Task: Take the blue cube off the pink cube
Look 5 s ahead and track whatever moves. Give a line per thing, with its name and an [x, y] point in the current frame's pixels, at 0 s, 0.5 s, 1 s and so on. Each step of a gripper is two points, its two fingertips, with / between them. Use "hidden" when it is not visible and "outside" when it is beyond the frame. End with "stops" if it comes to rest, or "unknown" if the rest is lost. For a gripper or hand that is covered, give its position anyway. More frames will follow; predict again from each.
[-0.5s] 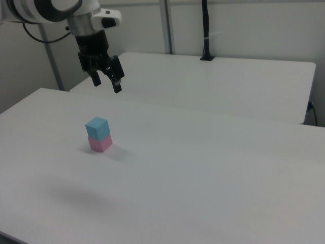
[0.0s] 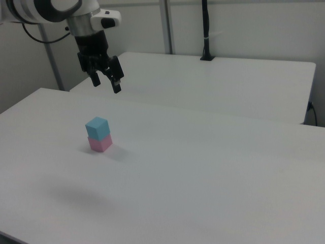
blue cube: [98, 129] [98, 129] [98, 129] [98, 129] [98, 129] [98, 129] [101, 129] [111, 130] [122, 131] [136, 142] [154, 166]
black robot gripper: [97, 85]/[117, 92] [97, 86]/[117, 92] [97, 86]/[117, 92] [93, 94]/[115, 98] [89, 103]/[110, 107] [86, 113]/[104, 118] [87, 120]/[102, 127] [99, 122]/[114, 129] [111, 124]/[126, 132] [125, 135]/[140, 143] [144, 158]/[159, 167]

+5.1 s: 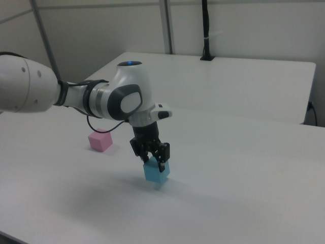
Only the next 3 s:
black robot gripper: [146, 161]/[162, 171] [145, 156]/[164, 163] [143, 150]/[166, 156] [112, 116]/[135, 123] [88, 89]/[111, 98] [90, 89]/[114, 96] [91, 89]/[116, 95]

